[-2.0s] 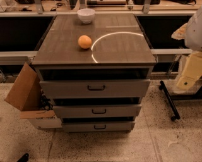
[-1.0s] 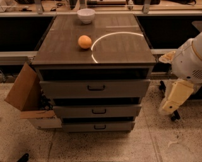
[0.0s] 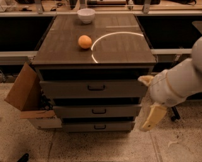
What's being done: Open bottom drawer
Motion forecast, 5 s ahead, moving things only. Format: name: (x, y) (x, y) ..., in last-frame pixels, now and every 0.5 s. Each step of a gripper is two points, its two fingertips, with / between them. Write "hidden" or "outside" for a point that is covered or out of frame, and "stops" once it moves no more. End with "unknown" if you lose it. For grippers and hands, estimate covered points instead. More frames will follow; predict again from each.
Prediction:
robot gripper with yellow fingers: (139, 79)/(143, 129) (126, 96)/(130, 142) (123, 99)/(127, 144) (116, 111)/(120, 151) (114, 115)/(118, 153) (109, 122)/(114, 157) (101, 131)/(110, 161) (104, 131)/(111, 161) (106, 131)/(113, 161) (109, 129)/(115, 159) (111, 128)/(116, 157)

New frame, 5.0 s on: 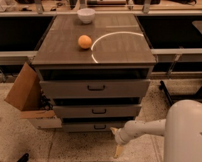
gray drawer with black handle: (98, 125) (98, 125) (98, 125) (98, 125) (98, 125) (98, 125) (98, 125) (98, 126) (98, 128) (98, 130) (98, 132)
robot gripper with yellow fingers: (111, 128)/(116, 157) (109, 127)/(115, 155) (109, 126)/(115, 152) (109, 123)/(115, 149) (109, 121)/(114, 146) (109, 120)/(115, 144) (109, 119)/(115, 143) (109, 122)/(113, 139) (110, 126)/(111, 135) (111, 130)/(112, 139) (112, 135)/(113, 143)

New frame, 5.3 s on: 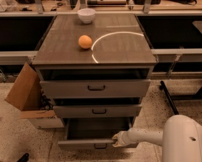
gray drawer with black handle: (98, 134) (98, 134) (98, 134) (98, 134) (98, 134) (98, 135) (99, 138) (99, 140) stops
robot gripper with yellow fingers: (113, 138)/(113, 145) (112, 136)/(114, 147) (112, 130)/(116, 153) (112, 133)/(118, 157) (112, 135)/(120, 161) (113, 139)/(117, 159) (113, 145)/(116, 158) (114, 150)/(116, 159) (115, 151)/(116, 160) (115, 151)/(116, 160) (116, 144)/(121, 161)

